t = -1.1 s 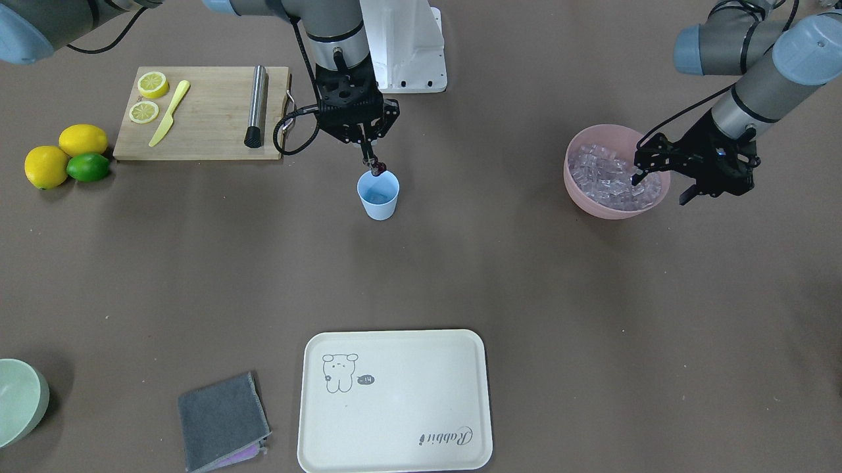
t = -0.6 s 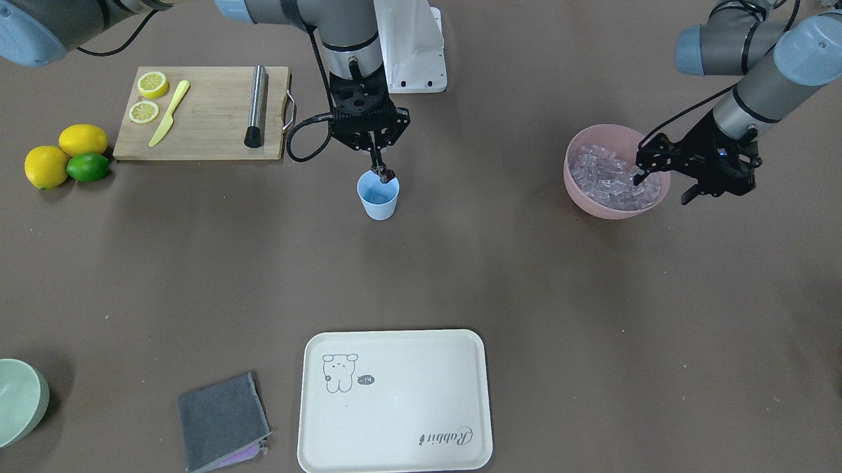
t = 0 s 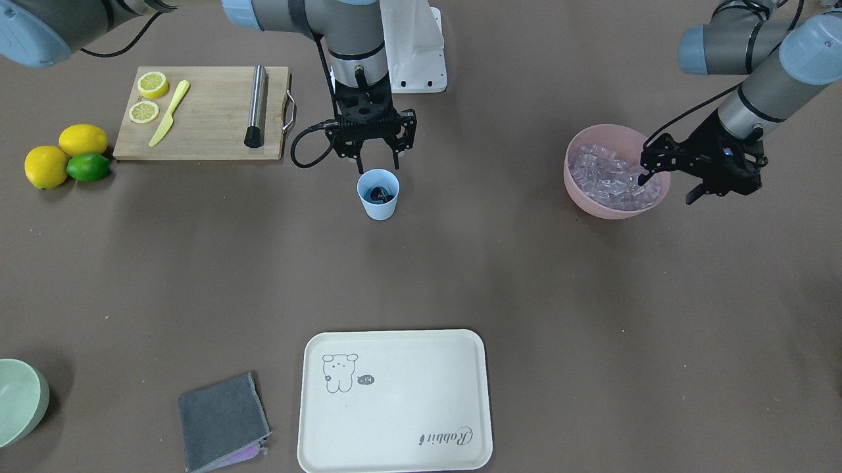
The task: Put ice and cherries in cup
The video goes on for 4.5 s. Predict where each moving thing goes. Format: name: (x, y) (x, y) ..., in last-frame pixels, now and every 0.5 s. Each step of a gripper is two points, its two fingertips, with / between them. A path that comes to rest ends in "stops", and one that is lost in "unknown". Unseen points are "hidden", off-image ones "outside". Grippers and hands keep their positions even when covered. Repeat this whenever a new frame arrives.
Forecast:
robot's left gripper: (686, 200)/(642, 183) (722, 203)/(677, 185) (829, 196)/(778, 180) outside outside outside outside outside stops
robot's right gripper: (392, 164)/(360, 169) (345, 158)/(292, 165) (201, 162)/(142, 176) outside outside outside outside outside outside outside

